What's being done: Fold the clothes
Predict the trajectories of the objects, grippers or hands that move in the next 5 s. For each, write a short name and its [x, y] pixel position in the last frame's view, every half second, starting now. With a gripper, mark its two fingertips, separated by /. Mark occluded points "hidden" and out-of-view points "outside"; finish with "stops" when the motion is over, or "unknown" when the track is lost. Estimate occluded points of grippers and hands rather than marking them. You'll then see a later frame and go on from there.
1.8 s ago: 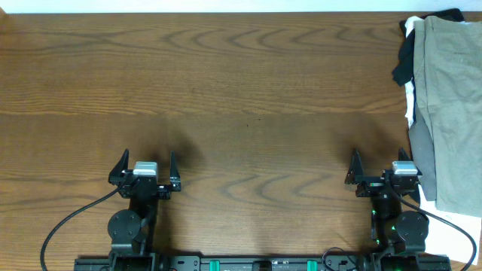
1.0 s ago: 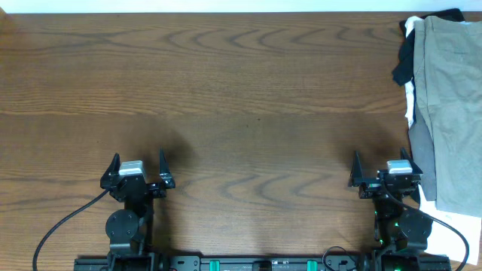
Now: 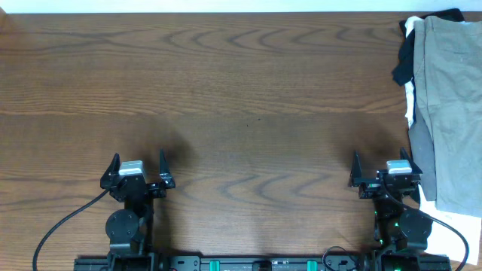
robot's left gripper: [121, 156]/[163, 152] [121, 156]/[163, 152] [121, 156]/[163, 152] [121, 156]/[163, 152] [122, 156]/[163, 152] [129, 142]/[173, 147] [109, 90]/[160, 92] [133, 79]/[174, 76] [143, 85]/[180, 81] stops
robot's right gripper: [355, 152]/[398, 149] [355, 152]/[398, 149] [357, 150]/[401, 147] [361, 148]/[405, 146] [352, 149]/[395, 144] [354, 147]/[399, 139] [373, 105]/[425, 98] [393, 36]/[441, 31] [415, 40]/[451, 40] [421, 42]/[454, 44] [412, 56]/[437, 58]

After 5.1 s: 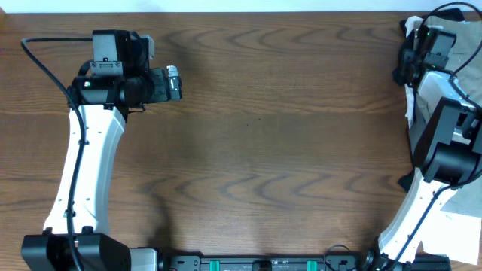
khaki shorts: [454, 113] [456, 112] [455, 108] [405, 103] [323, 108] [284, 119] [276, 128] [272, 134] [268, 140] [267, 142] [268, 136]
robot's right gripper: [413, 58]/[435, 59] [429, 55]/[429, 55] [438, 45]/[438, 45] [353, 29]/[353, 29] [232, 101]/[232, 101] [211, 131]/[211, 131] [214, 153]/[214, 153] [200, 165]/[210, 157] [246, 137]/[259, 135] [309, 137]/[314, 136] [309, 121]/[314, 121]

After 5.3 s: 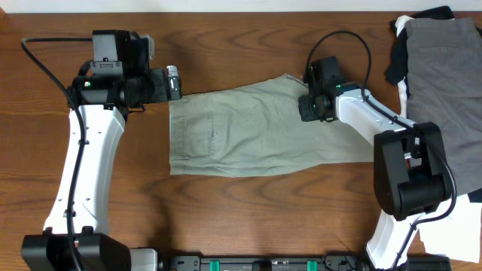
robot's right gripper: [305, 110]/[313, 109] [337, 107]/[352, 109] [368, 132]/[383, 139] [361, 142]/[381, 151] [363, 149]/[363, 149] [368, 135]/[368, 135] [369, 124]/[377, 128] [366, 128]/[382, 134] [363, 131]/[373, 135] [361, 140]/[361, 140] [376, 133]/[376, 133]

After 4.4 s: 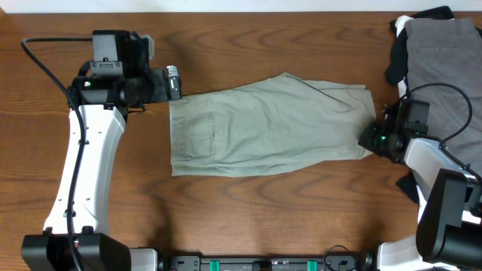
khaki shorts: [270, 127] [273, 129] [276, 132] [268, 133] [252, 134] [244, 134] stops
robot's right gripper: [364, 138]/[364, 138] [374, 131]/[374, 131] [370, 136]/[370, 136] [355, 133]/[355, 133] [313, 126]/[313, 126] [279, 133]/[287, 130] [272, 125]/[289, 119] [294, 145]/[313, 140] [291, 150]/[311, 146] [292, 146]/[315, 143] [272, 154]/[290, 149]

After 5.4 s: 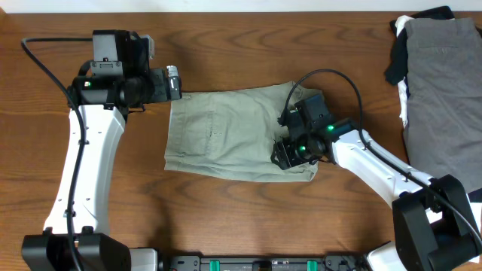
khaki shorts: [245, 133] [245, 133] [245, 133] [245, 133] [246, 133] [248, 133] [258, 136] [266, 139] stops
robot's left gripper: [144, 86]/[181, 82] [144, 86]/[181, 82] [144, 86]/[181, 82] [144, 86]/[181, 82] [144, 86]/[181, 82] [144, 86]/[181, 82] [144, 86]/[181, 82] [144, 86]/[181, 82] [144, 86]/[181, 82] [144, 86]/[181, 82] [146, 109]/[182, 100]
robot's right gripper: [272, 159]/[291, 153] [269, 155]/[289, 147] [273, 152]/[289, 145] [276, 149]/[287, 144] [282, 145]/[282, 145] [303, 142]/[303, 142] [349, 157]/[349, 157] [359, 166]/[384, 177] [355, 153]/[364, 156] [344, 154]/[352, 156] [348, 152]/[353, 153]

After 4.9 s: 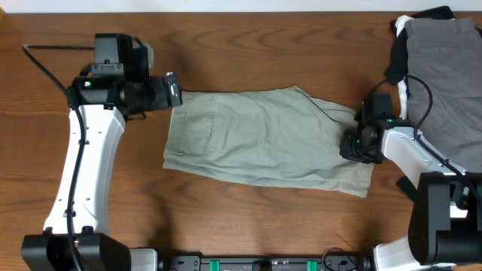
robot's left gripper: [145, 101]/[181, 93] [147, 137]/[183, 126] [152, 149]/[185, 136] [156, 152]/[188, 139] [157, 153]/[189, 139] [157, 153]/[189, 139] [157, 152]/[189, 139] [157, 152]/[189, 139] [157, 152]/[189, 139] [159, 151]/[187, 138] [163, 158]/[186, 145]
robot's right gripper: [347, 152]/[352, 153] [340, 143]/[352, 145] [322, 165]/[337, 166] [318, 168]/[334, 177] [320, 175]/[335, 186] [320, 173]/[334, 186] [326, 177]/[336, 186] [330, 176]/[336, 182] [329, 166]/[333, 170] [331, 166]/[331, 166] [331, 166]/[331, 166]

